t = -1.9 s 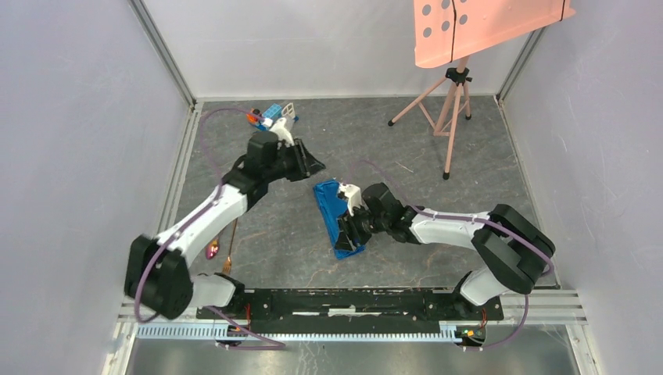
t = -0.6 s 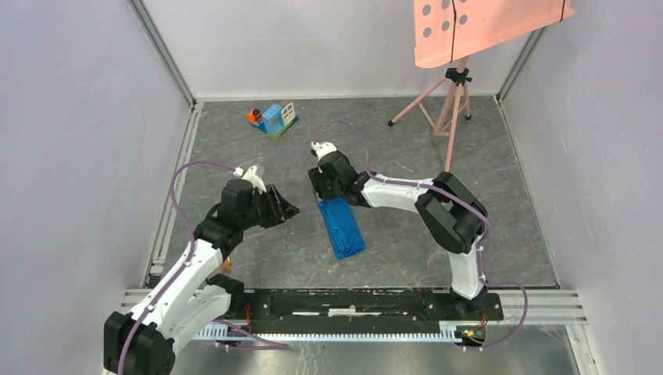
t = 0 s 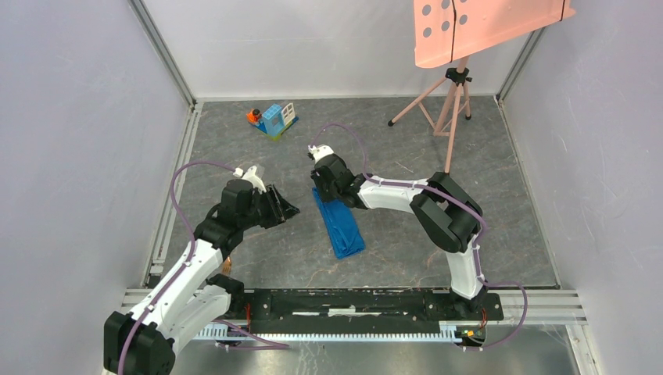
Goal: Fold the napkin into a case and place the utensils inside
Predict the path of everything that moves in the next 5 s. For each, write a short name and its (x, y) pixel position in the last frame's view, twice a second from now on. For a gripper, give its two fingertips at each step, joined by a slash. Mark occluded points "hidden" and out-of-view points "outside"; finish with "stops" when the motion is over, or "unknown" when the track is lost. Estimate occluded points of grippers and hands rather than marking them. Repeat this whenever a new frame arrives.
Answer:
robot's left gripper: (290, 213)/(298, 210) (293, 211)/(302, 208) (312, 199)/(320, 200) (320, 190)/(326, 191) (318, 190)/(323, 191) (318, 190)/(326, 192) (323, 191)/(323, 191) (324, 195)/(326, 196) (324, 201)/(327, 202) (320, 202)/(323, 203) (319, 197)/(324, 199)

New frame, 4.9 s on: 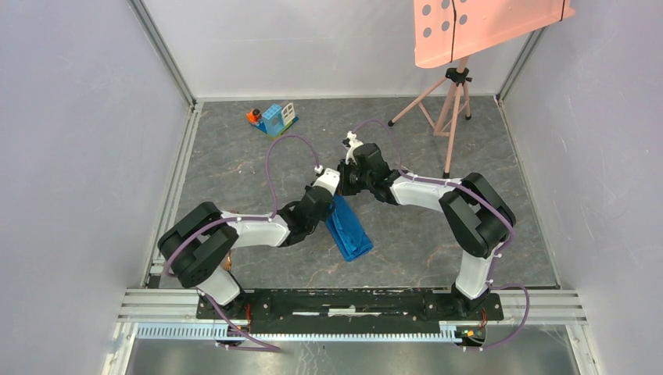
blue napkin: (349, 226) (349, 226) (349, 229) (344, 231) (340, 230) (337, 228) (336, 228) (334, 227) (331, 225) (329, 223) (327, 220)
robot's left gripper: (319, 198)/(323, 200) (319, 198)/(323, 200) (320, 198)/(320, 198) (320, 198)/(320, 198) (320, 200)/(320, 200) (314, 198)/(314, 198) (310, 201)/(310, 201) (311, 201)/(311, 201) (289, 194)/(299, 191) (297, 203)/(308, 200) (296, 201)/(308, 198)
robot's right gripper: (328, 189)/(328, 189) (329, 189)/(329, 189) (330, 195)/(330, 195) (326, 204)/(326, 204) (319, 202)/(319, 202) (312, 205)/(314, 206) (322, 206)/(325, 206) (311, 204)/(312, 204) (313, 203)/(314, 203) (315, 204)/(315, 204) (310, 197)/(310, 197)

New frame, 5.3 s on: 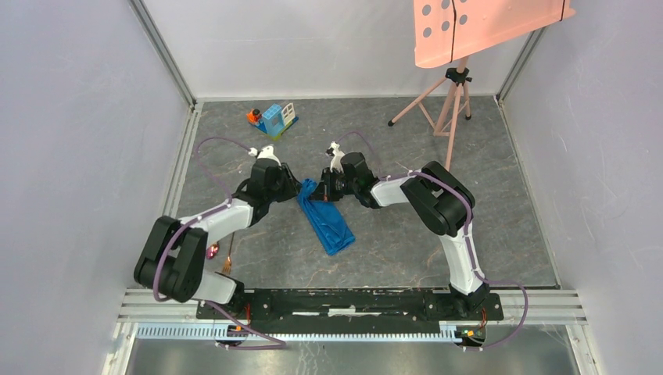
blue napkin: (325, 218) (322, 219) (319, 220) (318, 220) (318, 221) (317, 223) (315, 223) (312, 222) (312, 221) (317, 220) (320, 218)
robot's left gripper: (294, 188)/(301, 185) (307, 188)/(308, 188) (295, 188)/(305, 185) (290, 220)/(297, 216) (300, 229)/(304, 226) (308, 231)/(310, 230) (310, 231)/(310, 230) (305, 233)/(308, 231) (286, 223)/(297, 211) (300, 211)/(303, 207) (302, 209)/(304, 207)
robot's right gripper: (310, 198)/(310, 198) (308, 198)/(308, 198) (312, 202)/(313, 201) (312, 215)/(322, 205) (319, 223)/(324, 217) (318, 221)/(321, 218) (311, 216)/(311, 216) (307, 222)/(308, 221) (308, 221)/(311, 219) (307, 223)/(313, 217) (308, 227)/(316, 216)

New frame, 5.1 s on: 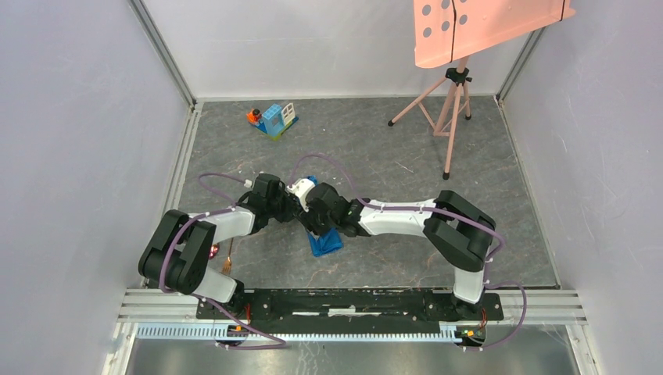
blue napkin: (320, 218) (320, 217) (315, 222) (300, 236) (291, 247) (308, 242) (326, 237) (334, 235) (334, 235) (334, 234) (337, 227)
robot's left gripper: (302, 209)/(304, 207) (302, 210)/(304, 208) (301, 212)/(303, 209) (264, 196)/(277, 186) (240, 200)/(255, 190) (247, 201)/(261, 193) (265, 204)/(278, 197) (313, 204)/(322, 199) (317, 203)/(325, 200) (312, 203)/(321, 199) (301, 198)/(314, 193)
robot's right gripper: (308, 228)/(317, 218) (303, 230)/(316, 218) (312, 222)/(312, 222) (303, 224)/(303, 224) (292, 240)/(292, 240) (312, 237)/(312, 237) (335, 236)/(336, 237) (344, 232)/(352, 224) (351, 255)/(355, 250) (345, 265)/(351, 257) (346, 262)/(353, 254)

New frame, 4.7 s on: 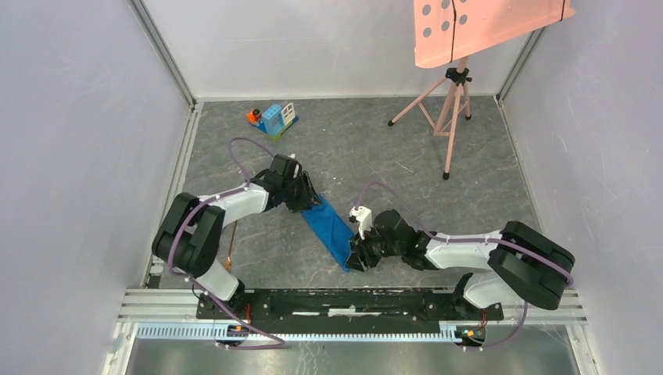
blue napkin: (334, 234) (340, 220) (404, 218) (411, 216) (415, 221) (427, 231) stops
robot's left gripper: (311, 206)/(320, 203) (291, 199)/(305, 194) (324, 198)/(339, 194) (378, 196)/(390, 197) (395, 237)/(407, 238) (406, 251)/(413, 252) (431, 259)/(431, 259) (428, 264)/(431, 265) (353, 225)/(370, 229) (215, 232)/(237, 209) (226, 237)/(220, 211)
robot's right gripper: (345, 264)/(351, 257) (353, 248)/(364, 239) (398, 204)/(420, 201) (430, 218)/(448, 225) (425, 205)/(441, 210) (431, 193)/(451, 195) (430, 217)/(439, 219) (429, 218)/(437, 219) (401, 205)/(419, 200) (382, 219)/(397, 210) (377, 227)/(391, 215)

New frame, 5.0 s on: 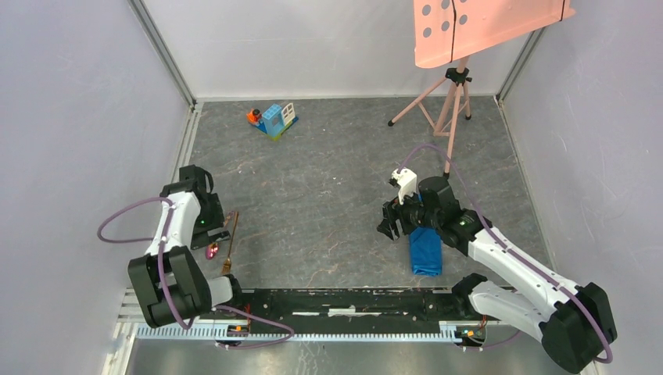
copper spoon: (219, 237) (218, 237) (216, 237) (210, 224) (245, 184) (323, 156) (352, 188) (364, 193) (369, 192) (373, 189) (396, 175)
robot's left gripper: (228, 238)/(220, 213) (217, 240)/(204, 223) (217, 240)/(210, 232) (210, 231)/(210, 231) (214, 174)/(214, 174) (340, 163)/(340, 163) (356, 187)/(356, 187) (368, 194)/(368, 194) (372, 194)/(372, 194) (374, 189)/(372, 194) (352, 210)/(360, 217)
robot's right gripper: (377, 228)/(391, 215) (379, 228)/(394, 216) (380, 228)/(395, 216) (382, 223)/(399, 211) (384, 212)/(402, 202) (364, 186)/(379, 172) (363, 187)/(367, 169) (359, 182)/(364, 167) (360, 177)/(363, 171) (361, 175)/(364, 169) (396, 161)/(405, 159)

